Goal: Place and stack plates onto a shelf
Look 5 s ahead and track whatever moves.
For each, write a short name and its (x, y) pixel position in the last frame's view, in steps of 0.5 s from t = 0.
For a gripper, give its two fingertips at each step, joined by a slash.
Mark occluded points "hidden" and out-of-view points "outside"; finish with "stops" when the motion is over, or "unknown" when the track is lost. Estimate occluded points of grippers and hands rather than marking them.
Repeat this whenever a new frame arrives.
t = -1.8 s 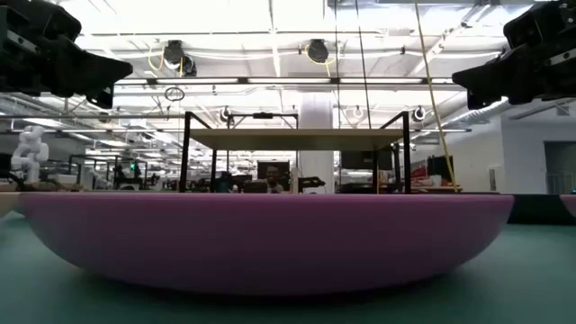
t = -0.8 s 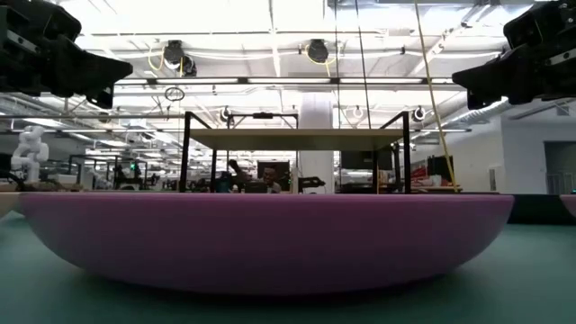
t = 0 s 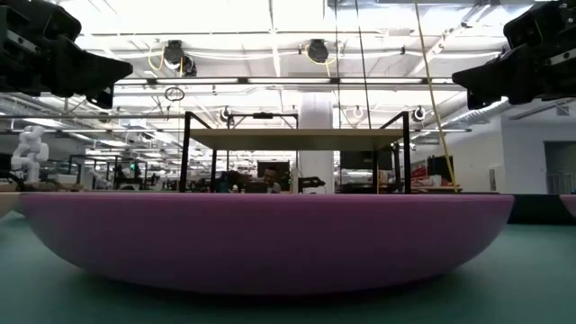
robot's left gripper: (130, 67)/(130, 67) (130, 67)/(130, 67) (130, 67)/(130, 67) (130, 66)/(130, 66) (130, 63)/(130, 63) (130, 63)/(130, 63) (130, 63)/(130, 63) (136, 64)/(136, 64) (133, 15)/(133, 15) outside outside
robot's right gripper: (455, 84)/(455, 84) (455, 84)/(455, 84) (453, 74)/(453, 74) (454, 72)/(454, 72) (449, 30)/(449, 30) outside outside outside (402, 9)/(402, 9) (404, 48)/(404, 48) (420, 67)/(420, 67)

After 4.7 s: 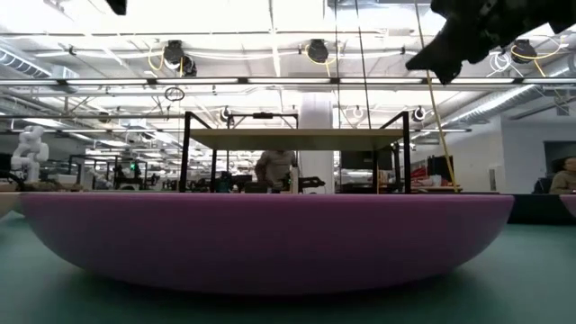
black plate: (535, 209) (535, 209) (535, 209) (535, 209) (535, 209) (535, 209) (535, 209) (535, 209) (535, 209) (507, 178) (463, 123)
robot's right gripper: (408, 63)/(408, 63) (435, 66)/(435, 66) (498, 106)/(498, 106) (539, 112)/(539, 112) outside outside outside outside outside outside (532, 78)/(531, 78)

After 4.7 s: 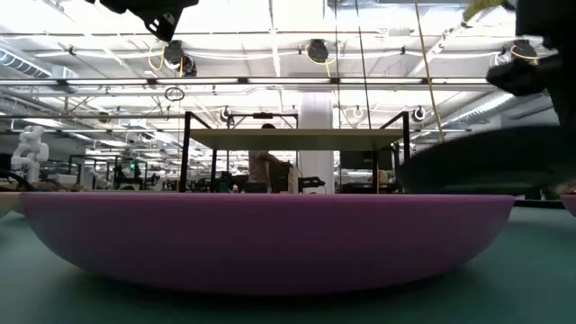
black plate: (493, 162) (443, 96) (394, 41) (360, 22) (342, 35) (339, 44) (341, 46) (341, 45) (340, 44) (336, 39) (329, 33)
robot's left gripper: outside outside outside outside outside outside outside outside (279, 10)/(259, 9) (272, 17)/(264, 18) (265, 4)/(264, 4)
robot's right gripper: (564, 120)/(563, 120) (503, 53)/(503, 54) outside outside (385, 17)/(385, 17) (385, 26)/(384, 26) (389, 25)/(389, 25) (394, 21)/(394, 21) (394, 21)/(394, 21) (396, 18)/(395, 19) outside/(375, 1)

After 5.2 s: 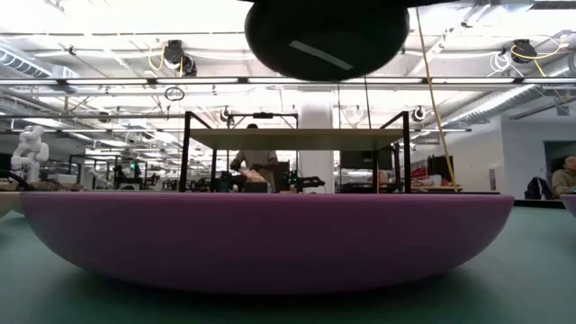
black plate: (327, 31) (318, 40) (309, 50) (294, 58) (277, 77) (264, 92) (259, 103) (258, 110) (257, 115) (256, 117) (256, 120)
robot's left gripper: outside outside (271, 34)/(270, 34) (270, 39)/(270, 39) (268, 61)/(267, 61) (261, 74)/(261, 74) (261, 91)/(261, 91) (257, 98)/(257, 98) (258, 102)/(258, 102) (258, 102)/(258, 102) (254, 120)/(254, 121)

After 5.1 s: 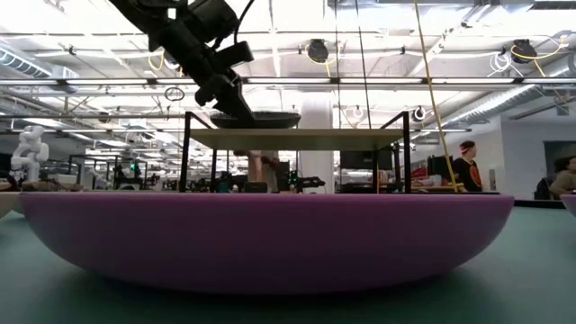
robot's left gripper: (254, 122)/(254, 122) (257, 118)/(257, 119) (254, 90)/(255, 91) (251, 111)/(252, 113) (250, 114)/(251, 116) (250, 114)/(250, 116) (247, 82)/(248, 82) (226, 44)/(226, 42) (185, 80)/(179, 80) (186, 82)/(184, 79) (160, 87)/(159, 83)
robot's right gripper: outside outside outside outside outside outside outside outside (323, 52)/(323, 49) (319, 44)/(323, 57) (330, 62)/(331, 81)

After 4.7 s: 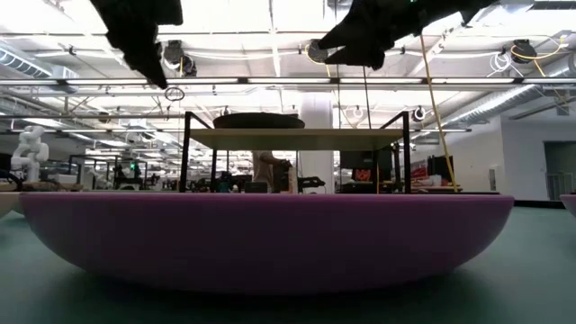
black plate: hidden hidden hidden hidden hidden (278, 188) (298, 126) (321, 59) (334, 93) (344, 121) (342, 121)
robot's left gripper: (167, 88)/(165, 84) (158, 84)/(157, 79) (151, 72)/(153, 64) (150, 67)/(154, 60) (130, 55)/(134, 45) (110, 45)/(113, 33) (84, 42)/(86, 28) (47, 101)/(46, 79) (19, 95)/(12, 58) (17, 94)/(11, 56) (14, 94)/(6, 56)
robot's right gripper: (321, 39)/(325, 58) (333, 82)/(330, 101) (347, 137)/(330, 147) (364, 179)/(341, 178) (360, 191)/(345, 188) (335, 191)/(334, 191) (331, 88)/(331, 88) (341, 33)/(341, 33) (351, 97)/(351, 97) (354, 126)/(354, 126) (354, 128)/(354, 128)

